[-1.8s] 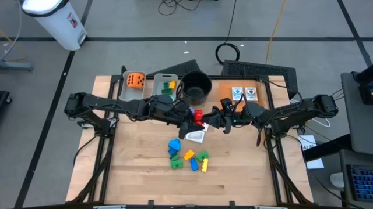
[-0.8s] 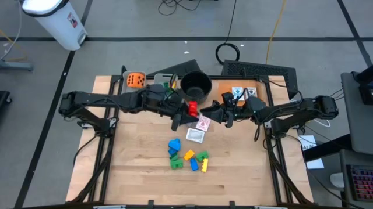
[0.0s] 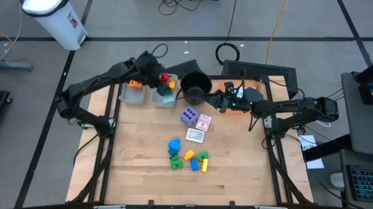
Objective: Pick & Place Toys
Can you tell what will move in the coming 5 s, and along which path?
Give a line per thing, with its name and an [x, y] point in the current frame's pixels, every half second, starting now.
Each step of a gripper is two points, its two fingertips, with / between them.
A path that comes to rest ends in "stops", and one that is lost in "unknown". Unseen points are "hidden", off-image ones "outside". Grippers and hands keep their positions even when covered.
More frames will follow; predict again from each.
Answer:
robot's left gripper: [166, 85]/[170, 88] [160, 83]/[164, 86] [160, 81]/[164, 85] [161, 86]/[164, 89] [161, 88]/[165, 91] [160, 87]/[165, 92] [161, 79]/[167, 85] [179, 76]/[183, 82] [167, 112]/[169, 118] [168, 123]/[170, 130] [174, 142]/[178, 148]
robot's right gripper: [201, 97]/[201, 95] [201, 95]/[202, 94] [201, 96]/[203, 94] [202, 96]/[203, 95] [202, 98]/[203, 96] [202, 98]/[203, 96] [202, 98]/[203, 97] [202, 98]/[203, 96] [203, 92]/[204, 91] [196, 114]/[197, 112] [206, 150]/[207, 146]

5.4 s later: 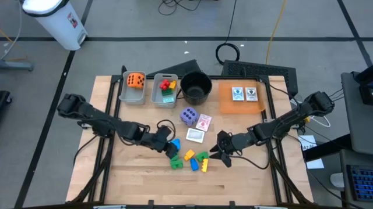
large light blue toy block: [174, 145] [174, 145] [174, 144] [174, 143] [176, 138] [177, 138] [178, 138] [178, 137] stops
small blue square block: hidden [173, 152] [173, 151] [173, 150] hidden hidden [173, 143] stops
robot's left gripper: [175, 148]/[179, 151] [170, 147]/[174, 146] [174, 153]/[179, 151] [172, 151]/[178, 149] [174, 144]/[180, 142] [172, 141]/[179, 139] [172, 135]/[180, 134] [173, 136]/[181, 135] [177, 134]/[184, 133] [178, 134]/[185, 133] [181, 134]/[185, 134]
robot's right gripper: [209, 157]/[210, 152] [207, 151]/[208, 146] stops

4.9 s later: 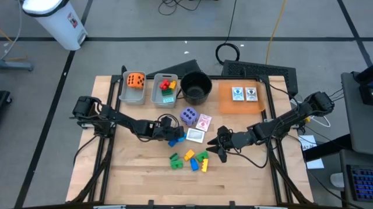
large light blue toy block: [181, 136] [181, 136] [181, 135] [182, 135] [182, 134] [183, 128] [183, 122] [184, 118] [190, 116] [195, 116] [196, 117]
robot's left gripper: [180, 134]/[185, 133] [180, 134]/[184, 134] [181, 132]/[183, 132] [183, 132]/[183, 132] [184, 132]/[185, 132] [183, 117]/[183, 117] [184, 122]/[184, 122] [181, 115]/[181, 115] [193, 117]/[193, 118] stops
robot's right gripper: [206, 149]/[207, 144] [206, 150]/[207, 144] [206, 150]/[207, 144] [206, 151]/[207, 145] [207, 151]/[207, 145] [203, 147]/[203, 142] [196, 143]/[197, 139] [191, 127]/[190, 122] stops

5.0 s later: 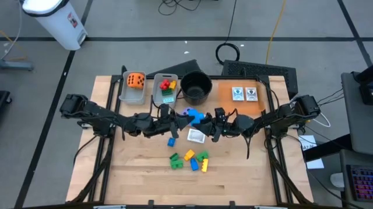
large light blue toy block: [196, 117] [196, 118] [196, 117] [199, 119] [205, 122] [206, 131] [206, 134] [205, 133] [206, 132] [205, 131] [203, 126]
robot's left gripper: [195, 117]/[195, 117] [196, 120]/[196, 121] [196, 115]/[196, 120] [200, 117]/[201, 122] [200, 117]/[202, 123] [201, 117]/[203, 124] [207, 124]/[208, 131] [205, 128]/[206, 134] [206, 129]/[207, 135] [206, 130]/[207, 135] [203, 124]/[203, 128]
robot's right gripper: [192, 125]/[191, 122] [192, 125]/[191, 122] [192, 127]/[191, 124] [193, 131]/[192, 129] [199, 131]/[199, 127] [203, 139]/[202, 136] [203, 143]/[202, 139] [202, 140]/[201, 137] [203, 141]/[202, 137] [203, 141]/[202, 137] [203, 135]/[202, 131]

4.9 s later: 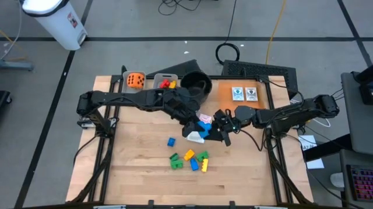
large light blue toy block: [204, 129] [200, 114] [204, 108] [205, 105] [204, 112] [203, 119] [202, 127] [204, 130] [204, 131] [196, 121] [186, 109]
robot's left gripper: [204, 126]/[205, 131] [201, 112]/[203, 116] [206, 106]/[207, 110] [207, 103]/[209, 107] [207, 104]/[209, 108] [207, 101]/[210, 110] [203, 119]/[205, 128] [205, 129]/[207, 137] [205, 130]/[207, 134] [205, 131]/[205, 135] [191, 111]/[193, 116]
robot's right gripper: [203, 138]/[202, 134] [203, 124]/[200, 119] [203, 113]/[202, 107] [204, 111]/[202, 106] [204, 111]/[203, 107] [202, 118]/[201, 114] [204, 133]/[202, 129] [206, 137]/[204, 134] [206, 138]/[205, 135] [207, 140]/[205, 135] [207, 131]/[205, 127]

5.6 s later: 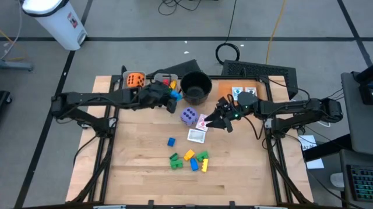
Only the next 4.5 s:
large light blue toy block: [174, 95] [171, 90] [168, 87] [170, 84] [171, 84] [171, 85] [170, 87] [170, 90] [170, 94] [170, 96]
robot's left gripper: [174, 95]/[178, 97] [169, 92]/[173, 94] [164, 83]/[169, 85] [167, 81]/[171, 82] [170, 83]/[174, 85] [171, 84]/[175, 86] [170, 84]/[175, 86] [172, 80]/[178, 84] [173, 110]/[175, 114] [171, 131]/[173, 137]
robot's right gripper: [206, 125]/[204, 120] [205, 123]/[204, 118] [203, 115]/[203, 109] [203, 103]/[206, 98] [204, 98]/[208, 93] stops

